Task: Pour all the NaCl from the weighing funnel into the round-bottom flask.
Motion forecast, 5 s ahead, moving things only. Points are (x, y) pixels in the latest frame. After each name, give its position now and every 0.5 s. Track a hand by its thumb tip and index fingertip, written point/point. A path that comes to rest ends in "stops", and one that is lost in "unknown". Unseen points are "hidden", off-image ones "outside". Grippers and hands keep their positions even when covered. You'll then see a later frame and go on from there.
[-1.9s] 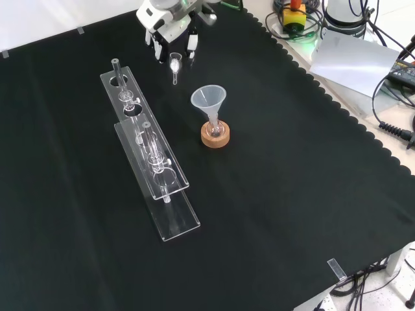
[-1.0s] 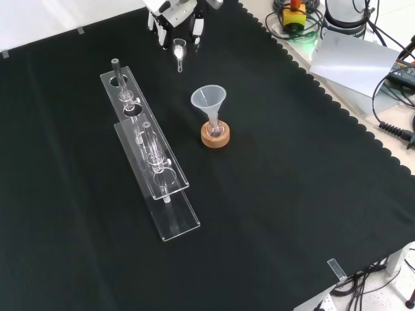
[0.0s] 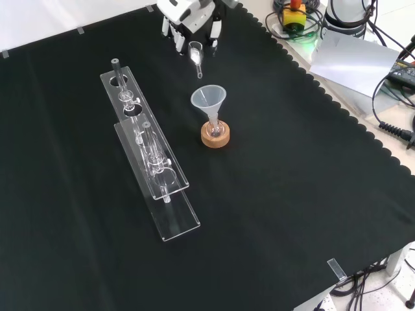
glass weighing funnel: (196, 57) (201, 60) (206, 63) (207, 66) (206, 68) (206, 69) (206, 69) (206, 70) (207, 71) (208, 71) (211, 74)
five-fingered robot hand: (214, 52)/(183, 53) (218, 55)/(187, 57) (223, 57)/(192, 61) (223, 60)/(193, 64) (221, 62)/(192, 66) (220, 62)/(192, 66) (219, 62)/(192, 67) (219, 62)/(193, 67) (219, 62)/(194, 67) (220, 62)/(195, 67) (223, 64)/(197, 69)

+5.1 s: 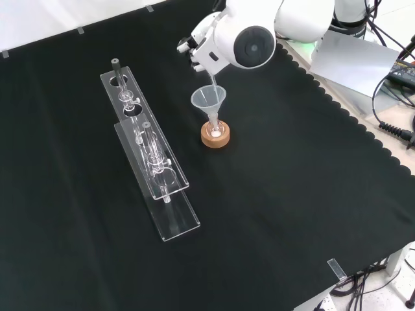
glass weighing funnel: (212, 75) (213, 77) (213, 78) (213, 80) (213, 80) (213, 80) (213, 80) (213, 78) (212, 74) (207, 67) (202, 61)
five-fingered robot hand: (223, 65)/(197, 70) (223, 67)/(197, 73) (223, 69)/(198, 75) (223, 70)/(199, 76) (222, 71)/(200, 77) (223, 71)/(200, 78) (223, 71)/(200, 78) (223, 69)/(200, 77) (222, 65)/(198, 74) (218, 58)/(193, 66) (215, 52)/(188, 58)

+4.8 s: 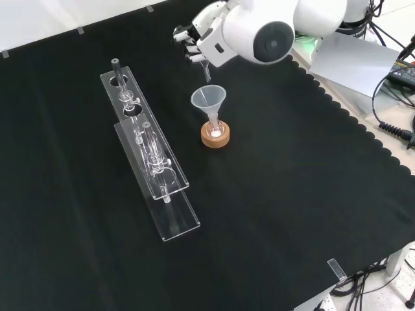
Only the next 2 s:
glass weighing funnel: (204, 63) (198, 58) (196, 57) (194, 56) (192, 55)
five-fingered robot hand: (216, 54)/(190, 61) (213, 49)/(184, 53) (212, 49)/(182, 53) (210, 48)/(180, 52) (208, 47)/(178, 52)

